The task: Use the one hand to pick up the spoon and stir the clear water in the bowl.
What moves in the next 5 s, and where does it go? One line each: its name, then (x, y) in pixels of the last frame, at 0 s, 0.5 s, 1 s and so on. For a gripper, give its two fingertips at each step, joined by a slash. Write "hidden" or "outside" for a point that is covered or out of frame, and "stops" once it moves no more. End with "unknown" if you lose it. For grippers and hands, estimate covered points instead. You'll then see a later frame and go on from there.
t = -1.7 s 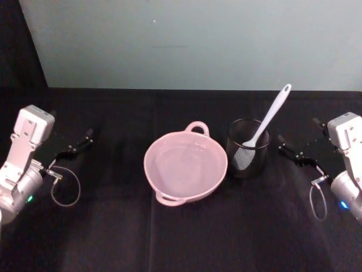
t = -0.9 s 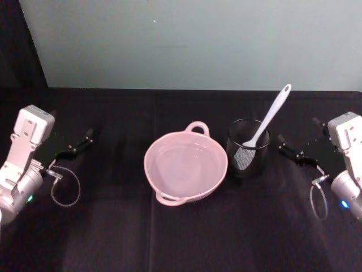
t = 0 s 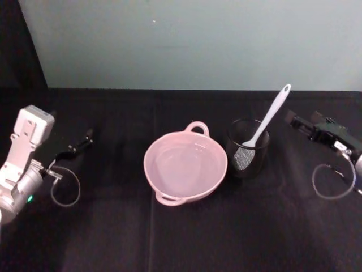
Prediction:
white silicone spatula: (259, 133) (259, 133) (259, 133) (259, 133) (259, 133) (261, 131) (265, 117) (265, 88) (224, 96) (201, 124) (195, 136)
robot's right gripper: (287, 116)/(312, 116) (271, 106)/(292, 112) (265, 100)/(285, 106) (267, 100)/(283, 105) (273, 102)/(279, 104) (275, 103)/(278, 104) (276, 89)/(280, 88) (275, 54)/(279, 52) (214, 63)/(217, 60) (194, 98)/(198, 95) (187, 123)/(191, 119)

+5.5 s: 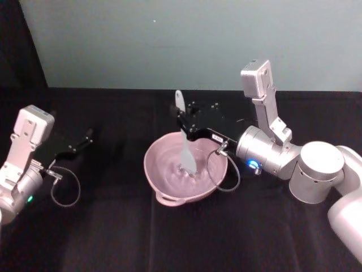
white silicone spatula: (185, 139) (205, 127) (220, 129) (219, 129) (197, 123) (193, 126) (192, 126) (192, 127) stops
robot's right gripper: (172, 110)/(175, 107) (194, 97)/(198, 94) (213, 104)/(217, 101) (218, 103)/(222, 99) (192, 100)/(196, 96) (193, 106)/(196, 103) (185, 127)/(188, 123) (172, 116)/(175, 112) (195, 105)/(199, 102) (185, 126)/(189, 121) (172, 114)/(176, 111)

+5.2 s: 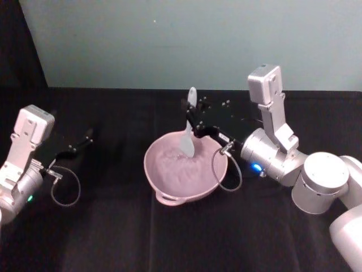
white silicone spatula: (189, 126) (198, 134) (182, 141) (192, 125) (193, 141) (197, 138) (202, 129) (198, 135) (180, 139) (192, 124) (195, 139)
robot's right gripper: (182, 104)/(186, 101) (195, 114)/(199, 111) (171, 119)/(175, 116) (191, 95)/(195, 92) (194, 114)/(198, 111) (165, 121)/(169, 117) (182, 97)/(187, 94) (192, 110)/(196, 106) (170, 116)/(174, 112) (183, 95)/(187, 92) (192, 114)/(196, 110)

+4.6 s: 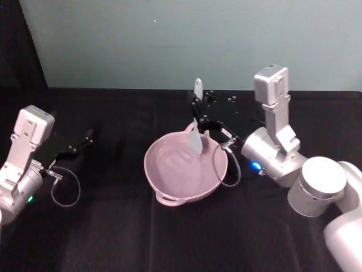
white silicone spatula: (196, 121) (195, 144) (182, 140) (196, 128) (199, 135) (178, 145) (200, 137) (206, 147) (189, 155) (183, 139) (195, 135)
robot's right gripper: (189, 95)/(193, 92) (188, 118)/(192, 115) (167, 115)/(171, 112) (192, 96)/(196, 93) (189, 121)/(194, 118) (163, 117)/(168, 114) (193, 104)/(198, 101) (198, 123)/(202, 119) (180, 131)/(184, 127) (168, 112)/(173, 109) (194, 105)/(198, 102)

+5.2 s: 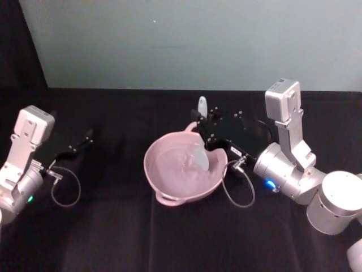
white silicone spatula: (201, 138) (179, 146) (196, 125) (206, 116) (239, 99) (264, 99) (263, 116) (258, 128) stops
robot's right gripper: (192, 115)/(196, 111) (171, 119)/(175, 116) (189, 100)/(194, 97) (200, 92)/(205, 89) (244, 57)/(248, 56) (284, 60)/(288, 60) (271, 83)/(274, 83) (268, 95)/(271, 95) (268, 95)/(272, 95) (267, 97)/(270, 97) (264, 96)/(271, 96)

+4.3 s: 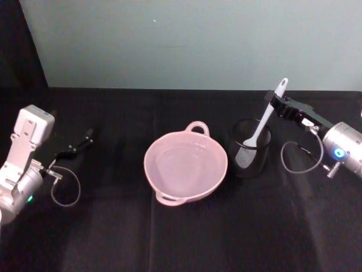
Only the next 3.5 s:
robot's right gripper: (268, 96)/(271, 96) (267, 96)/(270, 97) (260, 95)/(274, 96) (257, 96)/(281, 94) (270, 102)/(301, 89) (320, 101)/(356, 91) (327, 108)/outside (327, 108)/outside

